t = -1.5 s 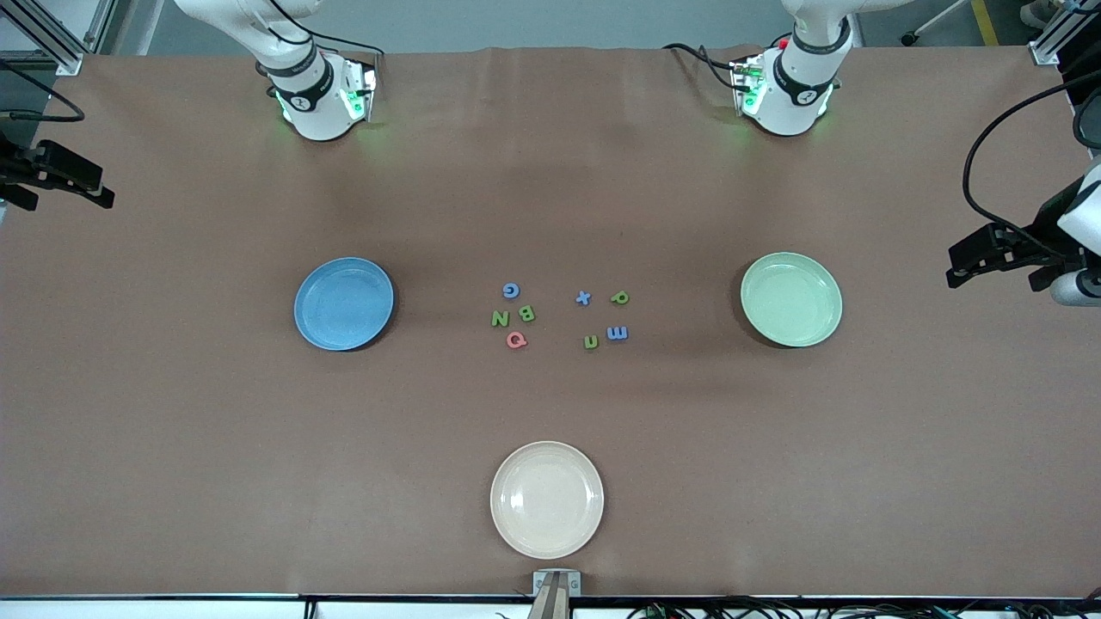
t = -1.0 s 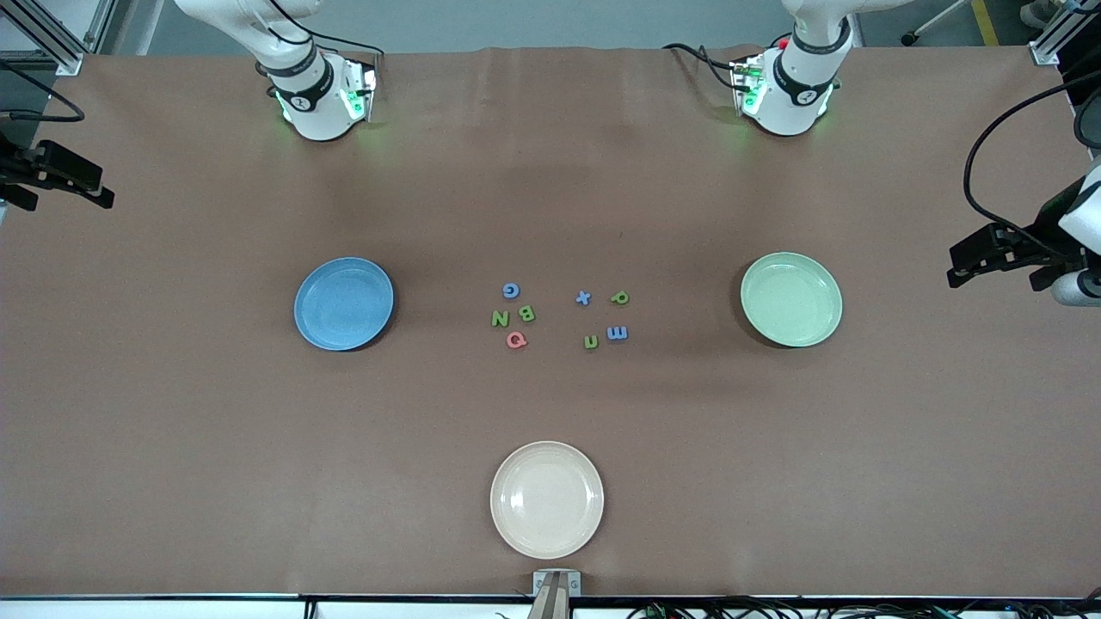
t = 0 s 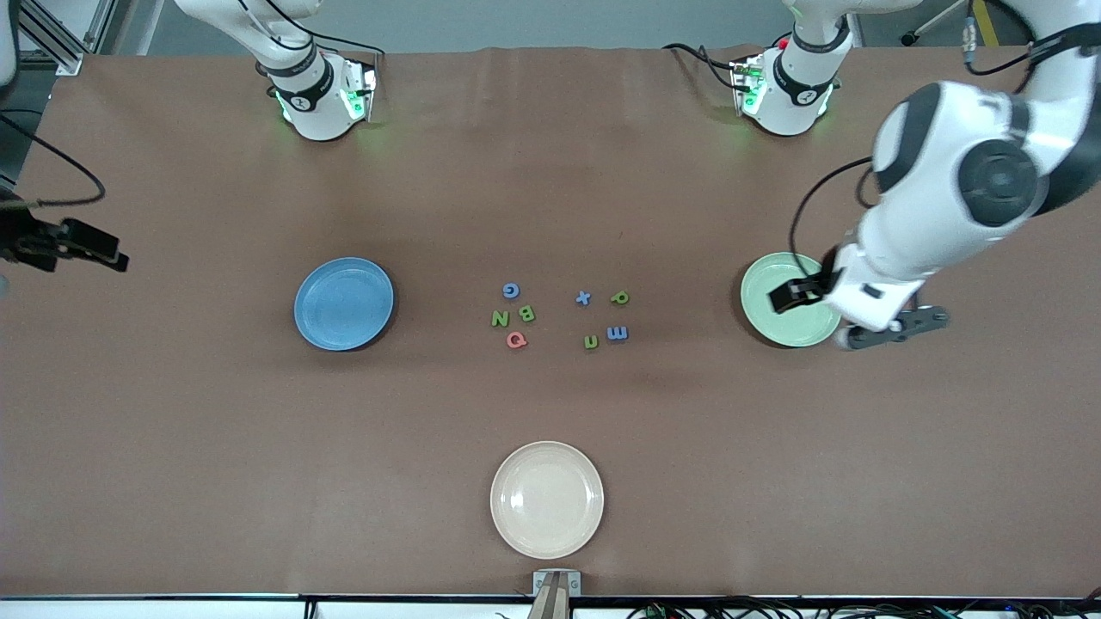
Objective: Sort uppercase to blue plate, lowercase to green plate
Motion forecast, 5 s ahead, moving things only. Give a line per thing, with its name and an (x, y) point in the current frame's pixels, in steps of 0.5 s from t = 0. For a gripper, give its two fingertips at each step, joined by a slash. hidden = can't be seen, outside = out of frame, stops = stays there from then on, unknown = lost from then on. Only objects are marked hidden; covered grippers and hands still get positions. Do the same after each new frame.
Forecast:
robot's left gripper: (776, 309)/(831, 294) (683, 308)/(732, 297) (632, 321)/(678, 311) (612, 338)/(653, 328) (602, 335)/(636, 327) (606, 335)/(629, 329) (610, 337)/(628, 331) (646, 324)/(665, 318) (724, 286)/(745, 282) (767, 288)/(787, 286) (775, 286)/(795, 284)
robot's right gripper: (60, 268)/(127, 268) (139, 278)/(199, 281) (248, 273)/(304, 280) (388, 298)/(438, 302) (436, 306)/(482, 309) (464, 312)/(507, 316) (475, 315)/(511, 319) (478, 317)/(510, 320) (482, 318)/(511, 321) (489, 319)/(505, 321) (463, 318)/(479, 319)

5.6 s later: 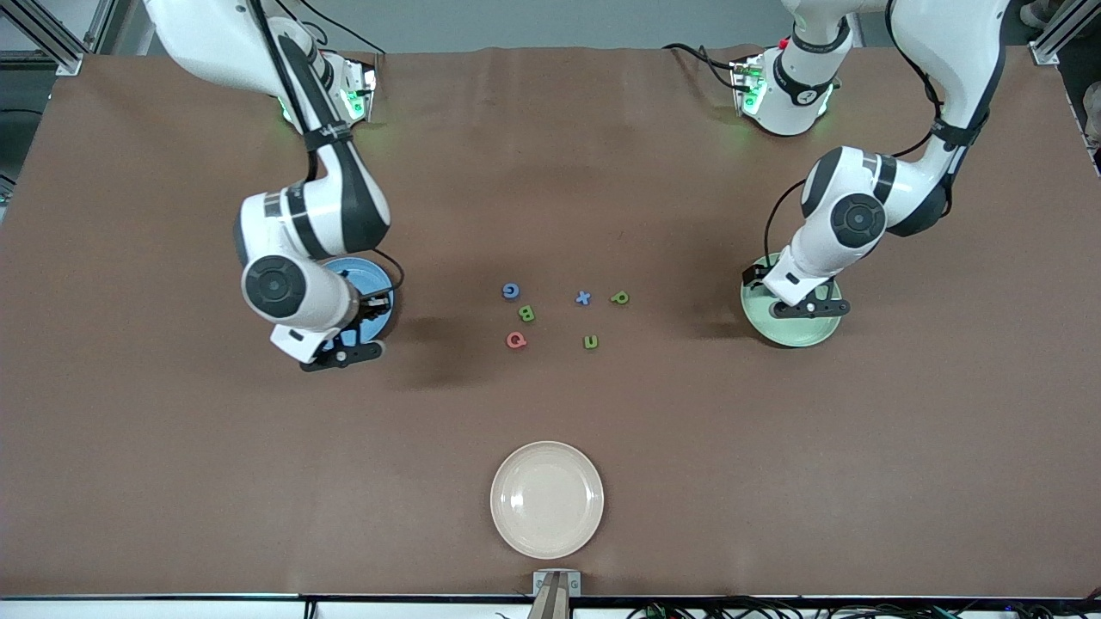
robot's left gripper: (754, 286)/(798, 284) (688, 296)/(733, 291) (625, 304)/(667, 294) (599, 307)/(640, 296) (598, 302)/(633, 293) (604, 302)/(631, 295) (609, 302)/(626, 297) (625, 305)/(642, 300) (693, 289)/(711, 285) (762, 270)/(781, 268) (798, 275)/(817, 273)
robot's right gripper: (355, 316)/(372, 313) (332, 309)/(349, 306) (320, 306)/(342, 303) (313, 306)/(360, 301) (372, 301)/(419, 302) (438, 305)/(483, 311) (476, 321)/(518, 328) (488, 332)/(523, 337) (493, 336)/(527, 340) (497, 337)/(528, 340) (504, 339)/(523, 341)

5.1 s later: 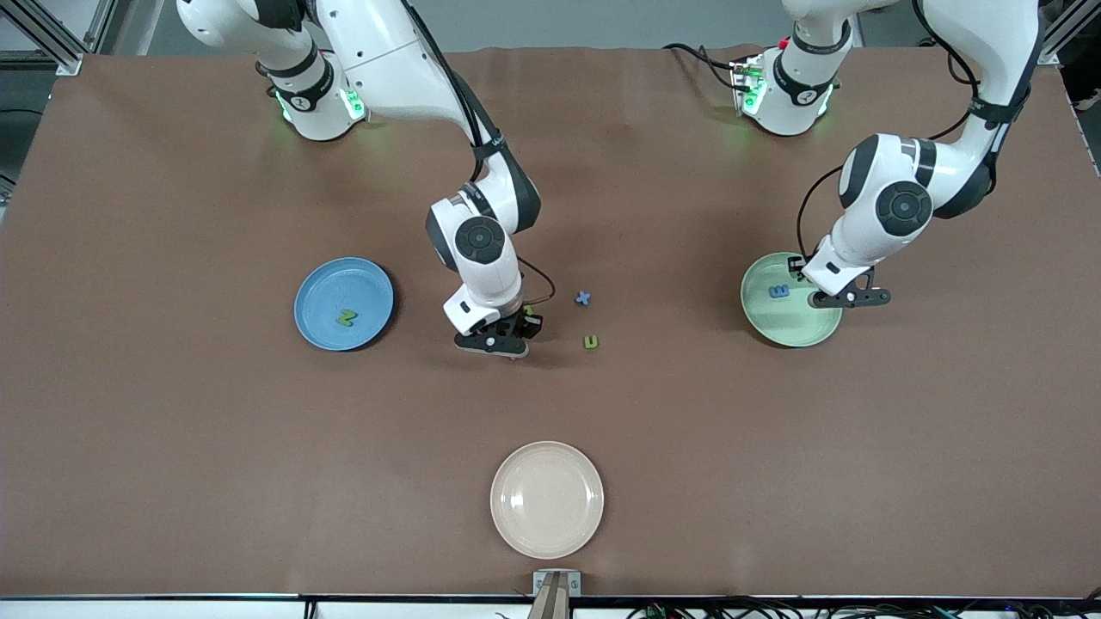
robot's left gripper: (801, 277)/(820, 276) (795, 281)/(817, 281) (760, 286)/(806, 286) (683, 295)/(727, 290) (630, 329)/(674, 317) (602, 352)/(643, 337) (588, 357)/(629, 342) (581, 351)/(619, 338) (587, 349)/(612, 340) stops
robot's right gripper: (504, 339)/(520, 340) (509, 340)/(512, 340) (499, 338)/(530, 341) (480, 350)/(523, 344) (481, 359)/(516, 350) (487, 360)/(511, 354) (489, 360)/(508, 355) (435, 350)/(451, 343) (372, 333)/(389, 325) (322, 319)/(349, 309) (319, 318)/(366, 304)

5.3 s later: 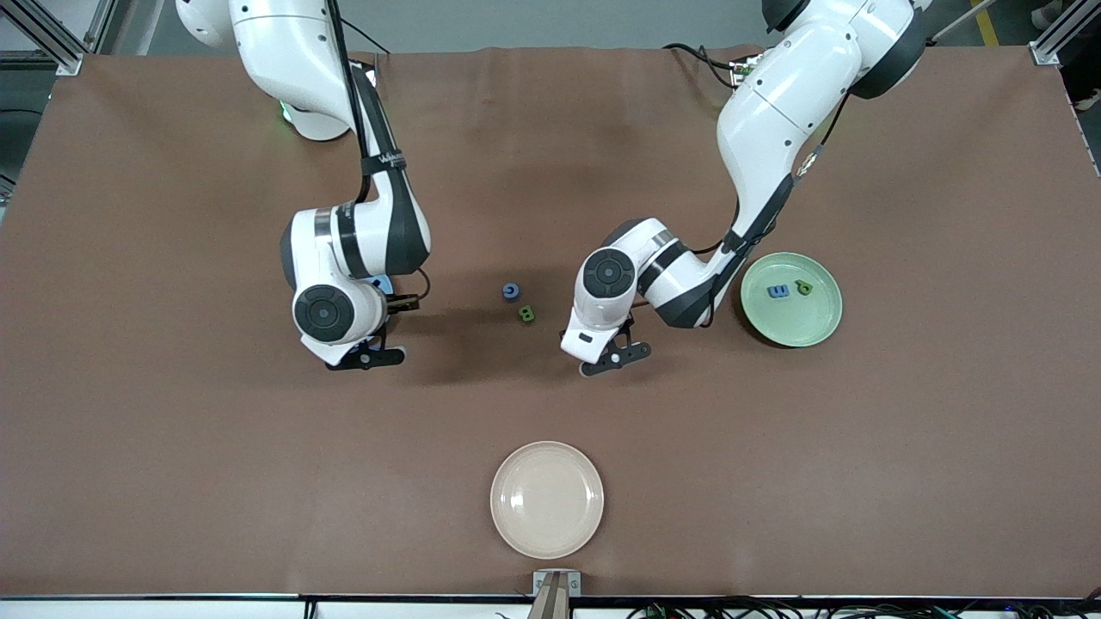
robot's left gripper: (585, 345)/(603, 338) (589, 343)/(600, 338) (646, 317)/(658, 314) (721, 278)/(734, 276) (762, 268)/(774, 266) (781, 270)/(794, 269) (771, 269)/(802, 267) (729, 277)/(773, 275) (651, 286)/(694, 278) (594, 300)/(636, 288) (566, 308)/(607, 294)
robot's right gripper: (358, 306)/(406, 302) (416, 301)/(463, 306) (472, 285)/(517, 291) (489, 276)/(525, 281) (489, 285)/(522, 289) (490, 289)/(519, 292) (494, 289)/(523, 292) (502, 290)/(517, 292) (482, 290)/(497, 290) (384, 300)/(401, 295) (336, 298)/(371, 286)

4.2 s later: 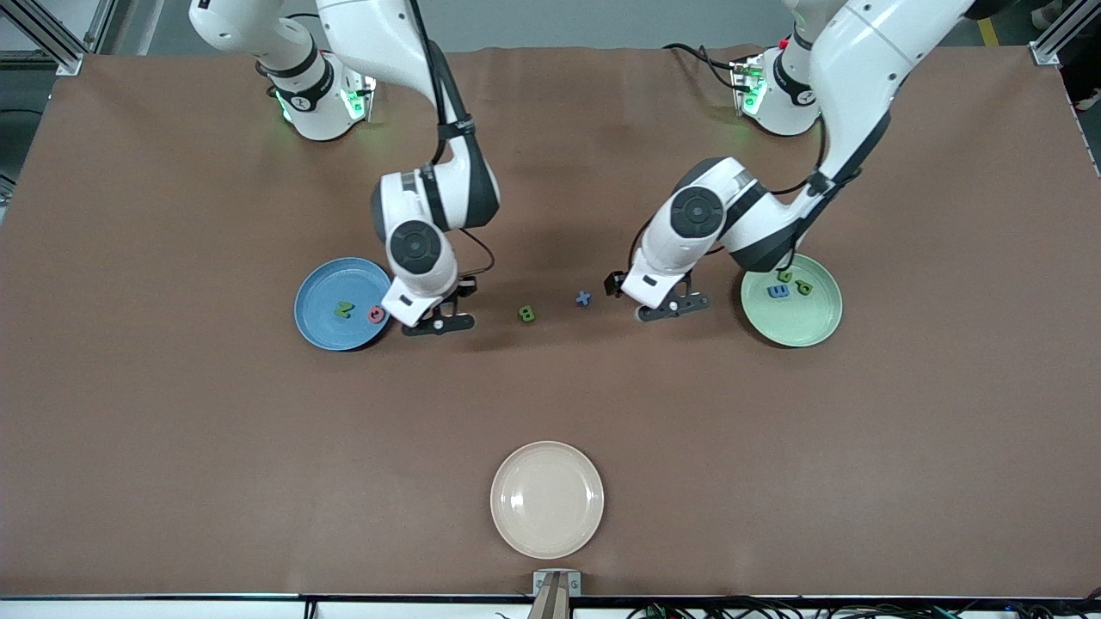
robot's left gripper: (620, 294)/(663, 284) (578, 309)/(619, 295) (564, 305)/(603, 292) (570, 303)/(599, 294) (575, 301)/(591, 296) (578, 301)/(592, 296) (628, 300)/(644, 296) (743, 284)/(760, 281) (809, 294)/(826, 292) (803, 305)/(819, 304) (800, 315)/(816, 314)
robot's right gripper: (440, 298)/(456, 296) (348, 298)/(366, 292) (334, 298)/(379, 283) (394, 290)/(441, 284) (434, 291)/(480, 290) (468, 289)/(511, 290) (488, 290)/(531, 292) (499, 298)/(541, 299) (508, 304)/(543, 305) stops

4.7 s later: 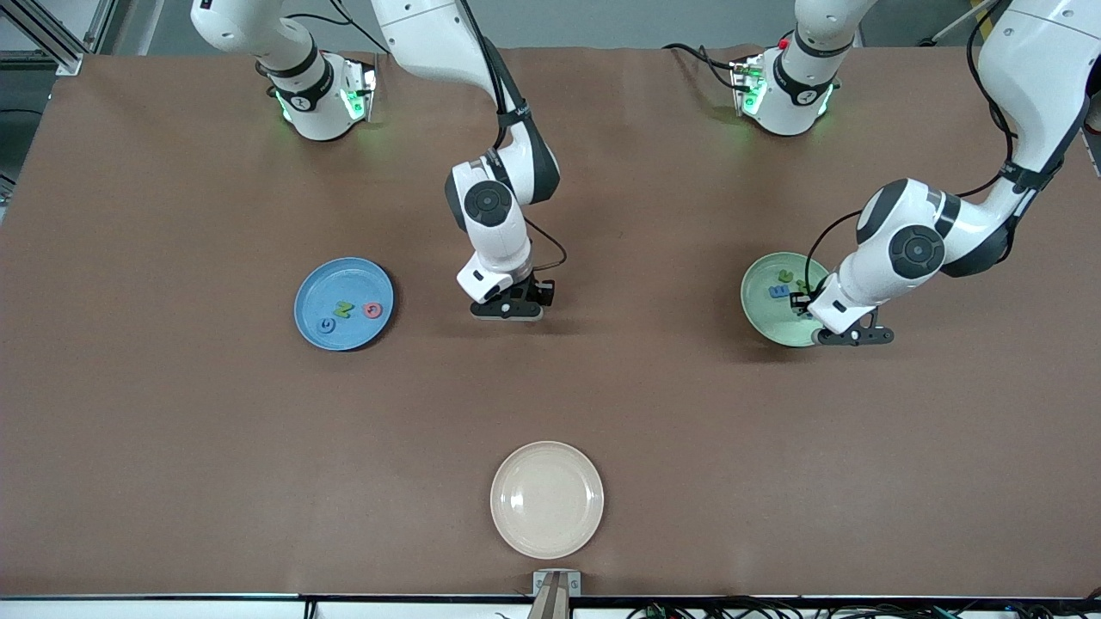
robot's left gripper: (802, 311)/(818, 310) (796, 316)/(823, 315) (795, 317)/(840, 315) (804, 318)/(850, 316) (832, 301)/(879, 304) (919, 264)/(971, 264) (1007, 237)/(1071, 236) (1029, 230)/(1099, 230) (984, 235)/(1057, 236) (974, 232)/(1048, 233) (983, 223)/(1056, 223)
robot's right gripper: (511, 309)/(539, 310) (515, 312)/(534, 312) (519, 312)/(532, 312) (470, 310)/(484, 309) (361, 305)/(375, 300) (310, 299)/(340, 287) (299, 302)/(345, 283) (261, 309)/(312, 292) (211, 319)/(266, 304) (200, 322)/(256, 307) (196, 324)/(250, 317)

